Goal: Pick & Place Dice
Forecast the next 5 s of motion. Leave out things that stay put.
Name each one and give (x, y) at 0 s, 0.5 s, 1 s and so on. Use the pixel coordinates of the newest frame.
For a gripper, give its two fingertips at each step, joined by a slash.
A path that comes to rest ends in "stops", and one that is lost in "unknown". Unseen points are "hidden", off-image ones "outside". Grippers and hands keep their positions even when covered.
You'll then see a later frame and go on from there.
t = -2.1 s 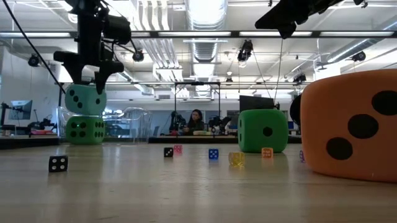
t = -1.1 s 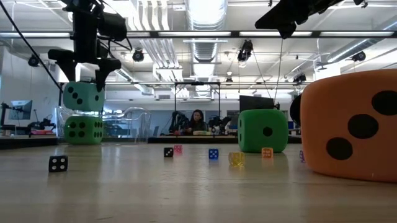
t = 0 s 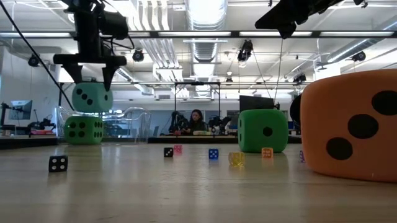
robot's left gripper: (83, 90)/(108, 91) (77, 88)/(103, 91) (78, 85)/(103, 90) (76, 91)/(101, 97) (80, 86)/(105, 89) (76, 89)/(102, 94) (82, 85)/(107, 89) (83, 93)/(108, 98) (80, 91)/(105, 93) (88, 87)/(111, 89) (85, 96)/(108, 99)

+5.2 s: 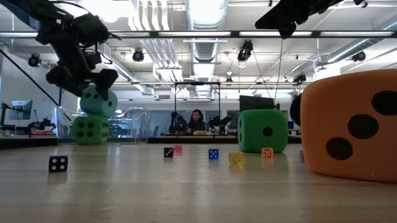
large teal foam die: (99, 102) (99, 103) (92, 103) (91, 102) stops
robot's left gripper: (85, 97)/(108, 99) (83, 103)/(106, 103) (76, 102)/(99, 103) (77, 104)/(100, 104) (70, 104)/(93, 106) (73, 99)/(96, 101) (67, 100)/(90, 103) (69, 95)/(93, 96) (71, 82)/(94, 80) (84, 67)/(102, 58) (99, 48)/(110, 32)

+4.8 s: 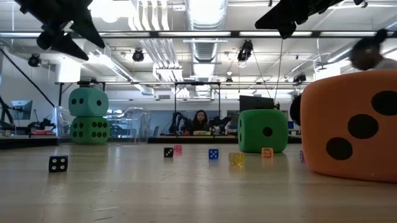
large green foam die: (263, 131) (263, 131) (263, 131) (263, 131) (263, 131) (253, 131) (221, 131) (187, 131) (183, 131) stops
robot's left gripper: (91, 58)/(106, 46) (104, 47)/(113, 32) (106, 44)/(115, 28) (106, 44)/(115, 28) (106, 44)/(115, 29) (106, 44)/(115, 29) (106, 44)/(115, 29) (106, 45)/(115, 29) (106, 46)/(114, 30) (107, 46)/(115, 29) (120, 41)/(125, 29)
robot's right gripper: (257, 25)/(257, 26) (257, 24)/(257, 25) (269, 25)/(269, 26) (293, 70)/(293, 70) (299, 115)/(299, 115) (285, 134)/(285, 133) (243, 136)/(243, 136) (209, 130)/(209, 130) (216, 105)/(216, 105) (245, 55)/(245, 56) (260, 31)/(260, 32)

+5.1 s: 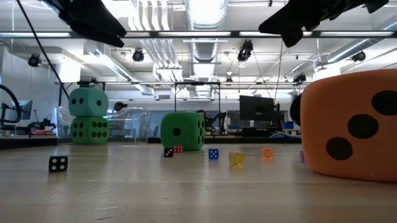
robot's left gripper: (126, 44)/(127, 33) (159, 60)/(152, 45) (177, 79)/(171, 72) (184, 106)/(182, 103) (189, 111)/(187, 109) (187, 112)/(185, 111) (189, 121)/(187, 120) (189, 122)/(185, 121) (186, 123)/(182, 123) (183, 123)/(179, 125) (181, 123)/(182, 124)

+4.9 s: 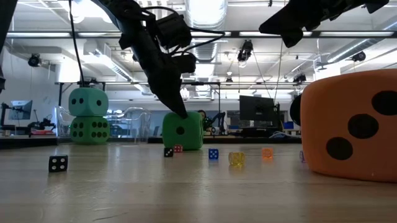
large green foam die: (182, 131) (179, 131) (176, 131) stops
robot's left gripper: (181, 123)/(182, 124) (182, 122)/(182, 124) (179, 113)/(178, 113) (176, 98)/(176, 95) (176, 97)/(176, 95) (176, 98)/(176, 95) (176, 108)/(176, 107) (174, 111)/(175, 111) (178, 115)/(178, 114) (175, 112)/(174, 112) (176, 120)/(177, 121)

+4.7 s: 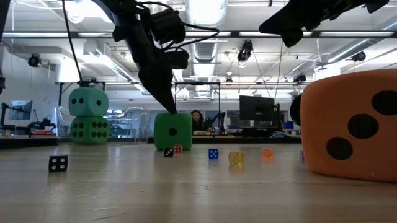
large green foam die: (173, 131) (174, 131) (175, 131) (175, 128) (175, 116) (156, 74) (139, 66) (135, 80) (131, 94) (130, 107) (129, 120)
robot's left gripper: (174, 113)/(174, 113) (176, 121)/(177, 122) (174, 123)/(177, 124) (173, 124)/(176, 124) (174, 106)/(177, 105) (151, 64)/(160, 64) (131, 56)/(147, 58) (125, 79)/(141, 82) (123, 85)/(141, 88) (121, 87)/(141, 90) (119, 91)/(141, 92)

